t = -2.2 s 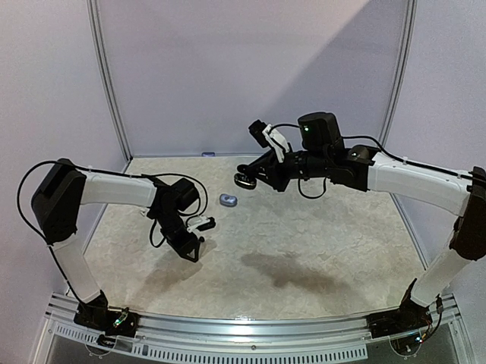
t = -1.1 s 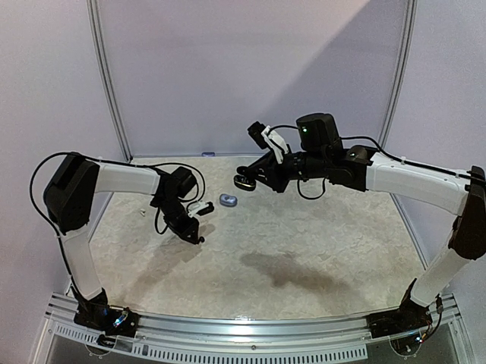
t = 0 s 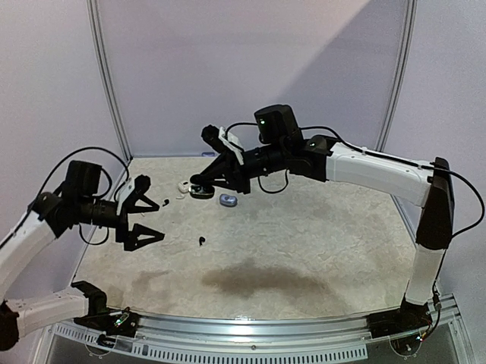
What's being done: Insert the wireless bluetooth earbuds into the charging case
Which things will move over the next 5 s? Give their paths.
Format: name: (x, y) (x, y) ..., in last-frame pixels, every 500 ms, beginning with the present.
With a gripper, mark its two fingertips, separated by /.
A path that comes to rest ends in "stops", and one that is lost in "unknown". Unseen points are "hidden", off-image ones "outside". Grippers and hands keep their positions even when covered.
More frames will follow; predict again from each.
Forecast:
black charging case: (201, 188) (179, 205) stops
robot's left gripper: (159, 209)/(164, 236) (174, 208)/(176, 227) (180, 207)/(180, 219) (180, 210)/(181, 220) (180, 207)/(181, 218) (180, 208)/(181, 216) (180, 206)/(181, 216) (180, 207)/(182, 217) (180, 208)/(182, 216) (180, 210)/(181, 219) (181, 213)/(182, 221)
robot's right gripper: (200, 182)/(201, 178) (176, 198)/(176, 194) (175, 201)/(174, 196) (175, 200)/(175, 196) (175, 199)/(175, 195) (175, 199)/(175, 195) (175, 199)/(175, 194) (175, 198)/(175, 194) (174, 198)/(175, 194) (175, 200)/(175, 193) (174, 199)/(175, 188)

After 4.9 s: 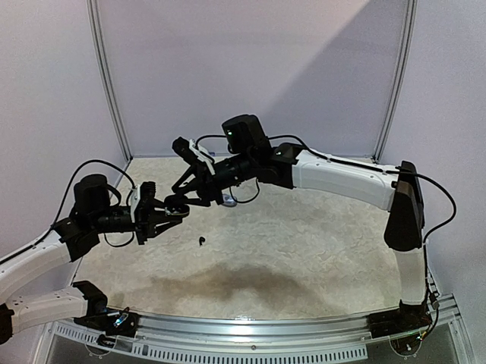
black charging case: (177, 206) (177, 206) (176, 205) (176, 204) (174, 201) (169, 197) (150, 183) stops
robot's left gripper: (180, 211)/(182, 220) (180, 209)/(182, 217) (180, 209)/(182, 217) (180, 211)/(182, 219) (178, 207)/(181, 214) (174, 203)/(177, 209) (154, 190)/(159, 193) stops
robot's right gripper: (174, 200)/(175, 190) (174, 198)/(175, 186) (174, 195)/(175, 186) (175, 198)/(177, 190) (171, 191)/(175, 182) (174, 160)/(183, 154) (194, 196)/(211, 191) (191, 239)/(204, 230) (198, 238)/(205, 232) (200, 242)/(204, 238) (216, 251)/(220, 247)

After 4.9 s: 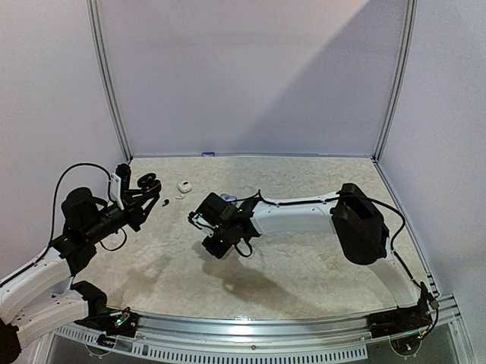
black charging case: (150, 184) (150, 185) (151, 185) (151, 186) (151, 186) (151, 186) (152, 186) (152, 186) (152, 186) (151, 185) (147, 174)
black earbud: hidden hidden hidden (234, 257) (234, 257) (235, 257) (237, 257) (241, 257) (241, 257) (230, 243) hidden
robot's left gripper: (153, 191)/(158, 194) (154, 192)/(159, 195) (154, 192)/(159, 195) (155, 192)/(159, 196) (155, 192)/(159, 196) (155, 193)/(160, 196) (156, 193)/(160, 197) (156, 193)/(160, 197) (156, 193)/(160, 197) (155, 193)/(160, 197) (148, 177)/(153, 182)
robot's right gripper: (211, 249)/(215, 244) (230, 259)/(234, 253) (216, 246)/(228, 235) (226, 256)/(241, 248) (230, 256)/(239, 252) (232, 256)/(239, 253) (235, 258)/(243, 253) (235, 259)/(244, 253) (236, 257)/(241, 253) (233, 252)/(237, 249) (175, 132)/(180, 130)

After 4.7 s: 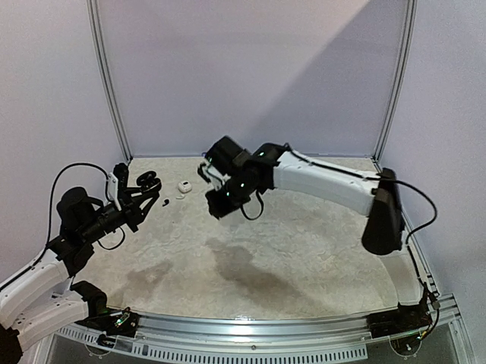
black charging case: (149, 182) (145, 168) (142, 158) (142, 155) (142, 155) (142, 155) (142, 155) (143, 156) stops
robot's left gripper: (153, 189)/(158, 193) (147, 170)/(152, 175) (149, 163)/(154, 167) (149, 161)/(154, 165) (149, 161)/(155, 165) (149, 161)/(154, 165) (149, 162)/(155, 166) (149, 163)/(155, 166) (150, 165)/(156, 169) stops
robot's right gripper: (211, 212)/(215, 210) (146, 128)/(151, 125) (134, 145)/(138, 142) (135, 153)/(139, 150) (136, 154)/(140, 150) (136, 155)/(140, 152) (137, 157)/(142, 152) (137, 158)/(142, 153) (137, 161)/(143, 155) stops

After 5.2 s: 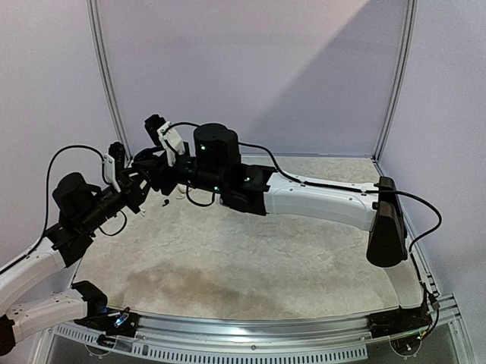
black charging case: (145, 159) (150, 162) (156, 158) (160, 153) (162, 153) (161, 152) (161, 150) stops
black earbud: hidden (153, 164) (157, 159) (162, 154) (164, 154) (163, 152) (163, 151) stops
robot's left gripper: (152, 168)/(157, 171) (155, 170)/(159, 173) (166, 169)/(168, 173) (170, 163)/(170, 168) (172, 163)/(172, 168) (172, 162)/(172, 167) (171, 159)/(172, 164) stops
robot's right gripper: (134, 166)/(147, 154) (139, 158)/(152, 140) (177, 153)/(184, 140) (175, 159)/(178, 150) (173, 167)/(174, 162) (172, 166)/(172, 161) (170, 163)/(172, 158) (169, 160)/(172, 154) (170, 157)/(171, 154) stops

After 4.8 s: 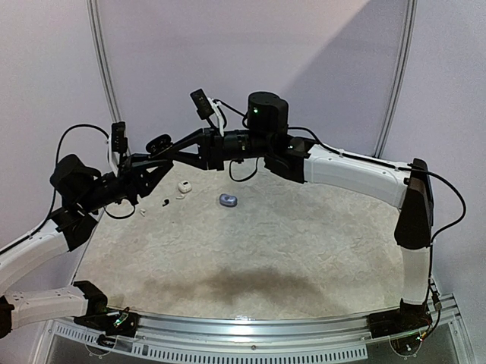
black charging case: (160, 148) (160, 148) (165, 154) (194, 139) (222, 126) (229, 129) (229, 128) (229, 128) (229, 132) (234, 138) (244, 139)
black earbud: (162, 149) (161, 149) (166, 154) (195, 138) (223, 125) (230, 128) (230, 127) (230, 127) (231, 131) (235, 137) (246, 138)
black earbud: (166, 202) (166, 202) (166, 202) hidden (166, 202) (166, 203) (166, 203) (166, 204) (172, 219) (189, 243) (219, 259)
robot's left gripper: (171, 159)/(172, 163) (171, 158)/(172, 163) (173, 160)/(176, 172) (173, 174)/(183, 189) (158, 170)/(176, 182) (158, 190)/(168, 196) (162, 200)/(171, 204) (164, 202)/(170, 204) (165, 208)/(168, 209) (193, 245)/(196, 246) (226, 259)/(232, 263)
robot's right gripper: (167, 155)/(168, 152) (167, 156)/(168, 152) (169, 161)/(171, 157) (194, 143)/(197, 140) (231, 128)/(235, 125) (233, 134)/(237, 131) (232, 131)/(236, 129) (232, 132)/(236, 129) (232, 132)/(236, 129) (237, 148)/(240, 145) (250, 147)/(254, 144)

